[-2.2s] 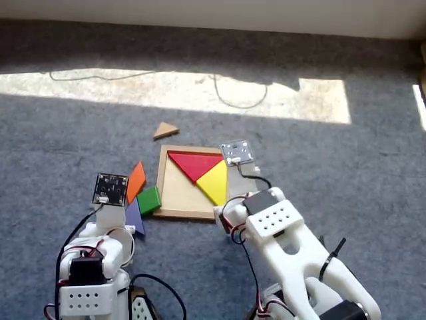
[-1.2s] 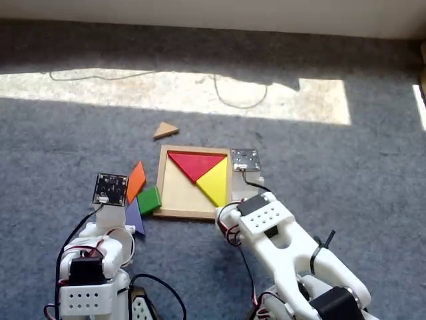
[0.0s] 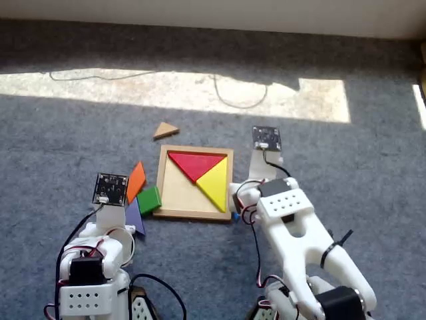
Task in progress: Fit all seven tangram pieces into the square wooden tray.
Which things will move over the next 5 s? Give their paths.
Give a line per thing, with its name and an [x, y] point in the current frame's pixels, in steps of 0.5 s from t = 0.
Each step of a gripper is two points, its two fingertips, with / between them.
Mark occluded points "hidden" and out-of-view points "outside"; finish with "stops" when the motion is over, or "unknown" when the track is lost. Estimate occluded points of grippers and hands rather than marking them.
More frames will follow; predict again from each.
blue small triangle: [246, 215] [246, 215] [246, 215] [245, 215] [243, 218] [238, 222] hidden hidden hidden hidden hidden
right gripper: [244, 207]/[253, 208] [242, 203]/[252, 204] [252, 201]/[262, 201] [236, 207]/[262, 216] [235, 213]/[258, 228] [233, 214]/[249, 223] [222, 206]/[239, 210] [212, 199]/[230, 196] [207, 207]/[222, 200] [202, 214]/[215, 204] [198, 220]/[209, 207]

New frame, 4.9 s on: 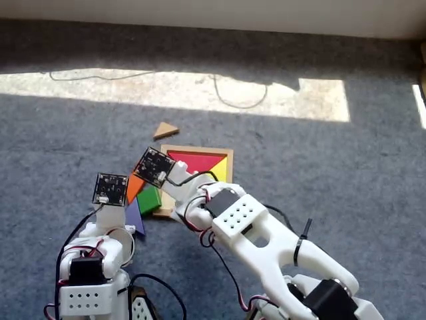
square wooden tray: [195, 183] [195, 183] [195, 183] [196, 184] [199, 186] [201, 189] stops
left gripper: [109, 230]/[115, 230] [109, 230]/[115, 230] [109, 230]/[115, 230] [107, 230]/[114, 230] [104, 229]/[111, 229] [100, 229]/[108, 229] [96, 209]/[110, 228] [92, 190]/[114, 228] [100, 189]/[125, 226] [116, 184]/[143, 220] [131, 185]/[151, 220]
right gripper: [198, 221]/[209, 207] [198, 217]/[211, 206] [198, 214]/[212, 204] [209, 213]/[223, 205] [228, 214]/[241, 207] [247, 215]/[258, 209] [272, 214]/[281, 211] [293, 213]/[301, 213] stops

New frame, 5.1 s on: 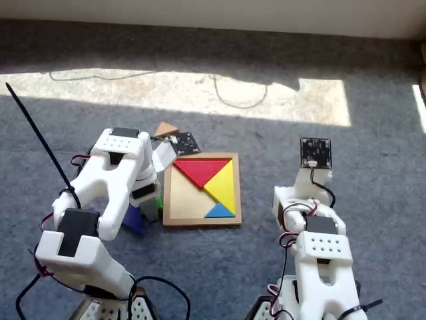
green square: [150, 202] [148, 201] hidden hidden [193, 205] [195, 204] [196, 203] [197, 203] [199, 203] [202, 202] [204, 201]
left gripper: [134, 185]/[153, 219] [138, 192]/[152, 213] [169, 185]/[184, 204] [168, 178]/[185, 197] [169, 179]/[186, 196] [181, 205]/[188, 212] [192, 199]/[199, 206] [182, 189]/[189, 196] [184, 192]/[191, 199] [186, 196]/[193, 202] [183, 195]/[191, 202]
right gripper: [293, 213]/[301, 213] [292, 215]/[300, 215] [304, 215]/[311, 217] stops

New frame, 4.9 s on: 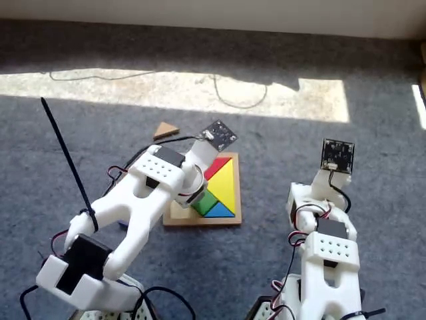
tan small triangle: [165, 131] [165, 131] [165, 131] [165, 131] [165, 131] [165, 131] [166, 131] [150, 141] [131, 145] [137, 157] [182, 182]
left gripper: [188, 198]/[195, 205] [160, 181]/[177, 192] [131, 164]/[159, 179] [106, 141]/[146, 159] [136, 120]/[173, 139] [148, 119]/[183, 139] [158, 120]/[184, 136] [146, 135]/[165, 148] [128, 140]/[146, 154] [136, 153]/[151, 169] [183, 179]/[194, 197]
right gripper: [305, 213]/[313, 215] [305, 213]/[313, 215] [305, 213]/[313, 215] [305, 213]/[313, 215] [305, 213]/[313, 215] [305, 213]/[313, 215] [305, 213]/[313, 215] [305, 213]/[313, 215] [300, 196]/[309, 198] [298, 186]/[307, 187] [298, 186]/[307, 187]

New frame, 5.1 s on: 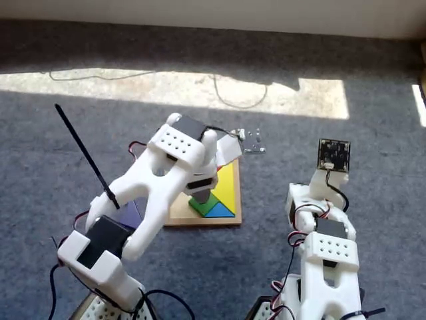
tan small triangle: [191, 187] [193, 197] [196, 197] [201, 188] [202, 187] [200, 187] [193, 187] [187, 187] stops
left gripper: [192, 184]/[203, 203] [196, 187]/[206, 205] [176, 195]/[184, 203] [181, 187]/[188, 195] [193, 181]/[200, 188] [196, 186]/[204, 193] [188, 184]/[195, 192] [179, 180]/[186, 187] [182, 191]/[189, 198] [185, 187]/[192, 194] [175, 181]/[182, 188]

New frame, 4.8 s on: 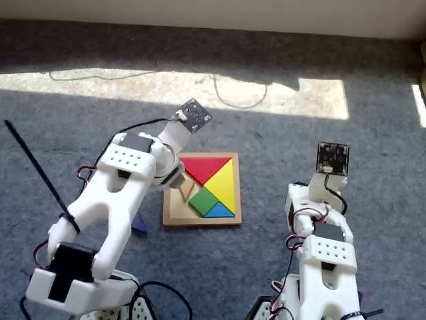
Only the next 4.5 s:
tan small triangle: [186, 188] [192, 185] [197, 184] [201, 184] stops
orange parallelogram: hidden hidden hidden hidden [132, 181] [132, 181] [131, 181] [130, 178] [141, 165] [171, 162]
red large triangle: [202, 168] [207, 167] [209, 167] stops
left gripper: [172, 181]/[179, 188] [180, 181]/[186, 187] [178, 180]/[185, 186] [176, 179]/[184, 185] [112, 166]/[149, 183] [109, 168]/[146, 187] [113, 168]/[146, 185] [125, 169]/[144, 181] [136, 155]/[155, 167] [165, 154]/[185, 162]

